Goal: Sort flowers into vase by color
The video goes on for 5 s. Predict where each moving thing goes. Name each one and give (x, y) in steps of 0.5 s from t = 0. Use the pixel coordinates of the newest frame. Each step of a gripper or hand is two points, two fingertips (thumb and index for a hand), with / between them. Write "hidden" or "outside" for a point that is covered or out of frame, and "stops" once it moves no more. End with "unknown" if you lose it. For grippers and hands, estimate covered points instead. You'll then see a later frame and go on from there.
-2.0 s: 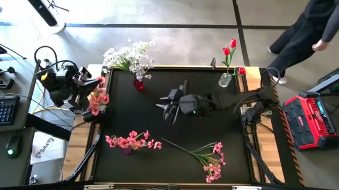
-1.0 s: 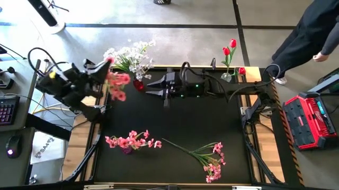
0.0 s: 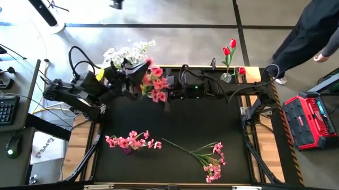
compact pink flower bunch: (151, 84) (154, 78) (157, 72) (160, 69) (163, 69) (160, 68) (140, 59) (129, 67) (124, 86) (120, 105) (120, 113)
left gripper: (150, 63)/(148, 62) (153, 72)/(150, 68) (156, 82)/(151, 74) (157, 86)/(152, 77) (157, 84)/(153, 78) (158, 83)/(156, 81) (141, 77)/(139, 75) (131, 84)/(129, 83) (125, 101)/(124, 99) (120, 118)/(119, 115) (120, 125)/(119, 122)
right gripper: (146, 94)/(147, 87) (149, 89)/(151, 83) (153, 83)/(155, 79) (156, 80)/(157, 77) (156, 81)/(157, 78) (156, 82)/(157, 76) (161, 84)/(161, 76) (163, 86)/(165, 77) (164, 88)/(167, 80) (166, 89)/(169, 82) (167, 92)/(171, 85)
hand on the right: (314, 58)/(316, 62) (316, 45)/(318, 48) (318, 32)/(320, 35) (313, 25)/(316, 28) (286, 32)/(289, 36) (257, 36)/(259, 40) (257, 32)/(259, 36) (268, 29)/(270, 34) (287, 27)/(289, 32) (305, 26)/(307, 30) (313, 36)/(316, 40)

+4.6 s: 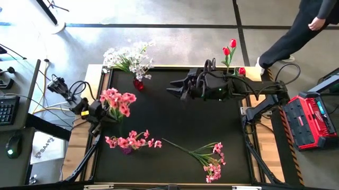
compact pink flower bunch: (119, 109) (120, 114) (121, 119) (122, 123) (123, 123) (127, 121) (127, 120) (124, 114) (135, 109) (146, 103) (153, 100)
spreading pink flower bunch: (132, 141) (132, 141) (132, 141) (132, 142) (132, 142) (130, 145) (132, 145) (137, 132) (147, 122) (156, 112) (162, 106)
purple glass vase: (127, 149) (127, 149) (127, 149) (127, 149) (127, 149) (127, 149) (127, 149) (128, 148) (130, 144) (133, 141) (134, 139)
left gripper: (119, 121)/(118, 119) (120, 125)/(120, 123) (121, 130)/(121, 127) (122, 133)/(122, 130) (122, 134)/(122, 131) (121, 137)/(123, 131) (118, 139)/(123, 130) (111, 136)/(119, 126) (113, 137)/(120, 127) (115, 139)/(121, 129) (119, 139)/(125, 130)
right gripper: (166, 90)/(169, 82) (167, 92)/(171, 86) (169, 95)/(173, 89) (169, 98)/(173, 92) (170, 103)/(174, 96) (175, 113)/(179, 107) (183, 130)/(188, 123) (186, 139)/(189, 130) (184, 141)/(187, 133) (183, 143)/(184, 135) (184, 144)/(185, 137)
hand on the right: (309, 25)/(311, 30) (315, 38)/(317, 42) (320, 51)/(322, 55) (317, 52)/(319, 56) (324, 47)/(326, 51) outside outside outside outside outside outside

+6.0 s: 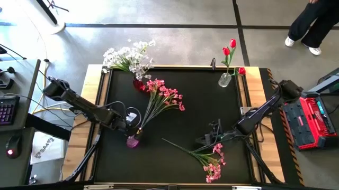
spreading pink flower bunch: (162, 106) (162, 106) (162, 106) (178, 113) (186, 112) (184, 108) stops
purple glass vase: (134, 139) (131, 138) (133, 139) (141, 141) (147, 141) (152, 137) (149, 128) (135, 132) (132, 137) (133, 140) (133, 141)
left gripper: (132, 139)/(140, 131) (133, 137)/(144, 130) (135, 136)/(142, 132) (142, 139)/(147, 135) (146, 139)/(151, 136) (151, 136)/(155, 132) (152, 129)/(151, 122) (135, 133)/(133, 126) (133, 138)/(131, 132) (132, 142)/(131, 134) (132, 142)/(131, 133)
right gripper: (194, 141)/(197, 139) (194, 142)/(196, 139) (194, 142)/(196, 139) (192, 137)/(193, 134) (184, 133)/(185, 131) (178, 123)/(179, 121) (177, 121)/(179, 118) (176, 123)/(178, 120) stops

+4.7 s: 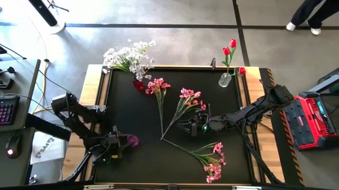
spreading pink flower bunch: (184, 108) (184, 108) (184, 108) (184, 108) (184, 108) (184, 108) (184, 108) (184, 108) (182, 107) (185, 106) (194, 107)
left gripper: (132, 144)/(131, 135) (132, 141)/(132, 131) (132, 139)/(133, 128) (145, 128)/(145, 119) (155, 122)/(156, 115) (165, 122)/(164, 115) (176, 121)/(171, 115) (177, 120)/(173, 116) (176, 118)/(173, 116) (176, 117)/(174, 115) (181, 118)/(179, 116)
right gripper: (176, 125)/(178, 121) (177, 126)/(178, 123) (177, 127)/(178, 125) (179, 132)/(180, 129) (185, 140)/(187, 138) (190, 137)/(192, 133) (195, 134)/(198, 128) (197, 136)/(199, 130) (198, 137)/(201, 131) (199, 136)/(202, 130) (199, 132)/(200, 126)
hand on the left: outside outside outside outside outside outside outside outside (277, 8)/(273, 12) (258, 5)/(254, 7) (238, 2)/(235, 3)
hand on the right: outside outside outside outside outside outside outside (301, 21)/(300, 25) (288, 20)/(288, 25) (270, 31)/(271, 35) (245, 40)/(246, 44)

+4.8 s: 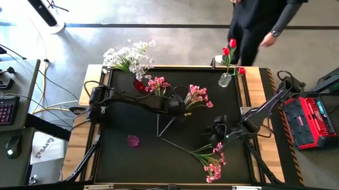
spreading pink flower bunch: (189, 105) (201, 109) (203, 115) (201, 115) (198, 115) (197, 115) (199, 115) (184, 103) (157, 100) (145, 107) (136, 112)
left gripper: (177, 117)/(175, 115) (185, 120)/(184, 118) (190, 126)/(188, 123) (189, 126)/(186, 123) (192, 124)/(188, 120) (193, 123)/(190, 120) (193, 123)/(191, 121) (176, 116)/(174, 114) (152, 115)/(150, 113) (141, 117)/(140, 115) (134, 122)/(133, 120)
right gripper: (200, 135)/(202, 129) (199, 127)/(198, 121) (195, 122)/(195, 114) (193, 121)/(193, 114) (189, 122)/(190, 117) (191, 120)/(191, 117) (195, 118)/(195, 109) (201, 112)/(201, 106) (190, 122)/(191, 117) (185, 130)/(186, 125) (185, 130)/(186, 126)
hand on the left: (238, 2)/(235, 3) outside outside outside outside outside (104, 7)/(101, 9) outside outside outside outside
hand on the right: (262, 42)/(262, 46) (219, 37)/(221, 41) (176, 37)/(178, 41) (163, 25)/(166, 30) outside (137, 41)/(140, 45) (152, 14)/(155, 17) (108, 4)/(112, 7) outside outside outside

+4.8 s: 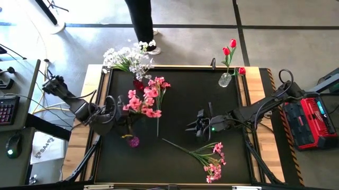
compact pink flower bunch: (158, 99) (158, 99) (158, 99) (158, 99) (158, 99) (158, 99) (158, 99) (158, 99) (159, 98) (163, 100) (168, 104)
spreading pink flower bunch: (141, 108) (129, 119) (118, 130) (109, 128) (110, 125) (122, 123) (129, 116) (126, 113) stops
left gripper: (137, 119)/(136, 117) (129, 127)/(129, 124) (121, 135)/(121, 132) (113, 133)/(113, 130) (114, 130)/(114, 128) (119, 133)/(119, 127) (122, 131)/(120, 120) (119, 132)/(121, 120) (117, 129)/(120, 118) (115, 125)/(118, 115) (115, 123)/(118, 112)
right gripper: (185, 130)/(186, 126) (185, 130)/(186, 125) (185, 130)/(186, 125) (184, 129)/(186, 125) (183, 122)/(186, 118) (177, 122)/(180, 118) (164, 123)/(167, 119) (157, 115)/(162, 112) (158, 111)/(161, 109) (165, 111)/(168, 110) (175, 114)/(177, 113)

